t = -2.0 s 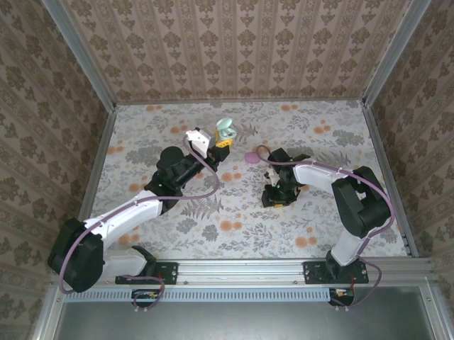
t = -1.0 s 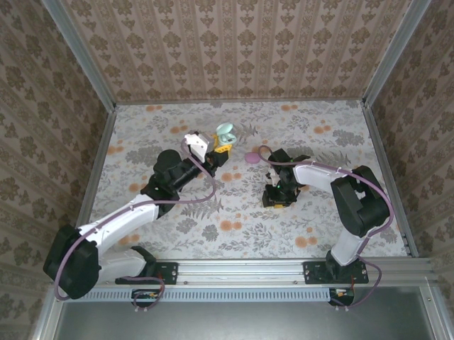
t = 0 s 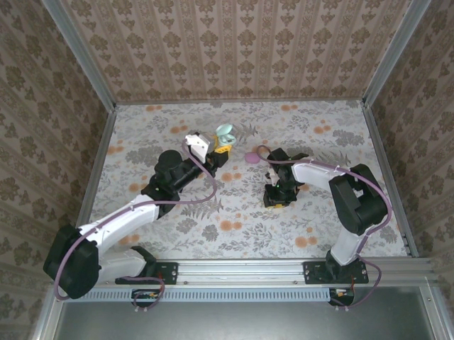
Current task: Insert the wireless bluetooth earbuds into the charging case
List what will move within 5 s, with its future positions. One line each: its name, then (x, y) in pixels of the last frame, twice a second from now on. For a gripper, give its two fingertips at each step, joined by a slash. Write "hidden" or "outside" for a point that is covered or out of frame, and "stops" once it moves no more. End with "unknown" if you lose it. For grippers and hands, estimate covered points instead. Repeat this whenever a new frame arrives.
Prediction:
mint green charging case: (225, 135) (226, 136) (231, 141) (244, 150) (252, 153) stops
robot's left gripper: (223, 140)/(229, 145) (223, 140)/(229, 146) (229, 146)/(234, 151) (241, 155)/(246, 161) (249, 156)/(253, 163) stops
robot's right gripper: (267, 207)/(274, 207) (267, 206)/(272, 206) (269, 191)/(274, 191) (271, 161)/(277, 161) (266, 158)/(272, 158) (264, 155)/(269, 155) (262, 154)/(267, 154) (260, 155)/(265, 155) stops

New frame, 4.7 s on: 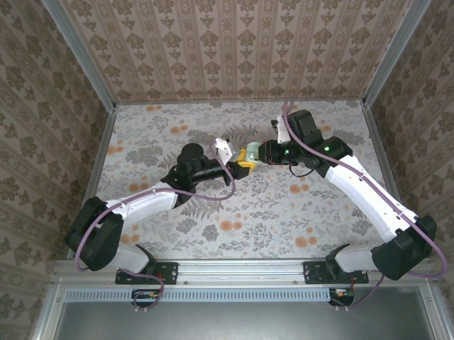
robot's right gripper: (259, 154)/(264, 154) (259, 152)/(264, 152) (258, 152)/(263, 152) (257, 152)/(264, 152) (256, 152)/(264, 152) (256, 152)/(264, 151) (256, 152)/(263, 152) (266, 149)/(272, 150) (262, 146)/(268, 147) (261, 147)/(266, 148) (277, 134)/(284, 137)

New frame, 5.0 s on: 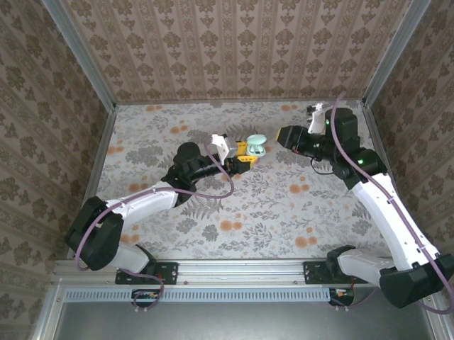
mint green charging case: (256, 146) (261, 148) (264, 149) (264, 150) (262, 148) (260, 145) (258, 142) (257, 141) (257, 142) (259, 143) (259, 164)
robot's left gripper: (253, 149)/(256, 157) (259, 151)/(262, 159) (260, 153)/(263, 160) (260, 152)/(263, 160) (260, 150)/(262, 158) (259, 148)/(262, 155) (257, 141)/(260, 148) (256, 139)/(260, 147) (256, 139)/(260, 147) (251, 142)/(259, 156) (223, 138)/(237, 151)
robot's right gripper: (277, 134)/(284, 137) (275, 124)/(281, 129) (267, 127)/(272, 133) (265, 134)/(270, 140) (265, 140)/(270, 146) (263, 142)/(268, 148) (261, 139)/(264, 147) (260, 138)/(262, 145) (259, 138)/(260, 144) (261, 138)/(262, 142) (265, 158)/(267, 162)

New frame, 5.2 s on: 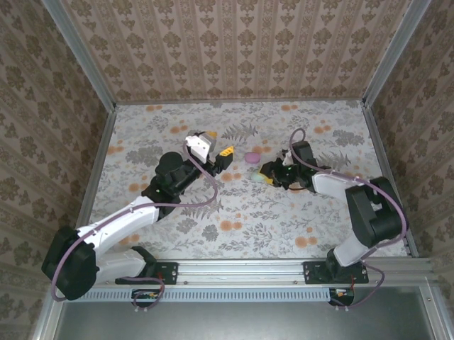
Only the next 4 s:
robot's left gripper: (216, 135)/(232, 147) (213, 137)/(229, 148) (212, 136)/(228, 147) (212, 136)/(228, 147) (201, 135)/(224, 147) (144, 149)/(171, 147) (124, 163)/(151, 160) (139, 165)/(163, 165) (136, 163)/(160, 163)
robot's right gripper: (259, 173)/(262, 177) (253, 176)/(256, 180) (253, 176)/(257, 181) (256, 177)/(264, 184) (279, 156)/(301, 165) (310, 161)/(336, 165) (303, 161)/(327, 160) stops

